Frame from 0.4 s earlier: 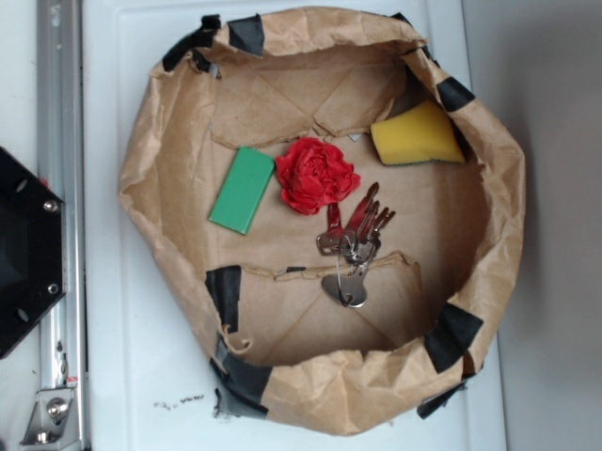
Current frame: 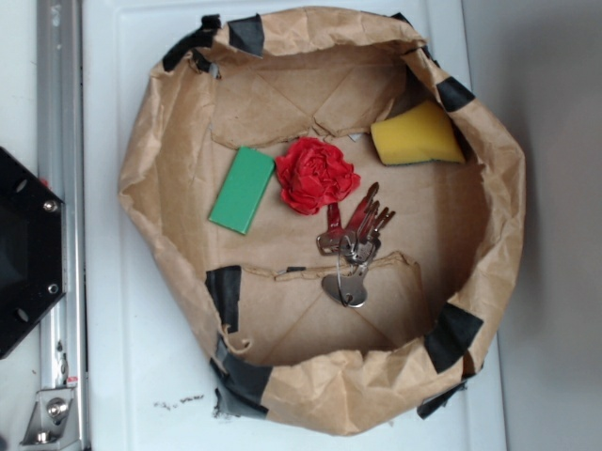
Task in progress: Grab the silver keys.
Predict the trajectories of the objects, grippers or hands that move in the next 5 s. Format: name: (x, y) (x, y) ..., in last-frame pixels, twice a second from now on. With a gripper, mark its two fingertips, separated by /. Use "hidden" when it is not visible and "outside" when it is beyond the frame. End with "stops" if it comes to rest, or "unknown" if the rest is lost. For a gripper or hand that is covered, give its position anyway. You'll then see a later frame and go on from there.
robot's right gripper: outside (209, 222)/(256, 348) (249, 210)/(345, 278) (236, 196)/(338, 236) (237, 196)/(339, 237) (282, 241)/(373, 277) (301, 261)/(384, 288) (314, 273)/(375, 288) (328, 277)/(353, 283) (333, 261)/(355, 267) (295, 184)/(320, 195)

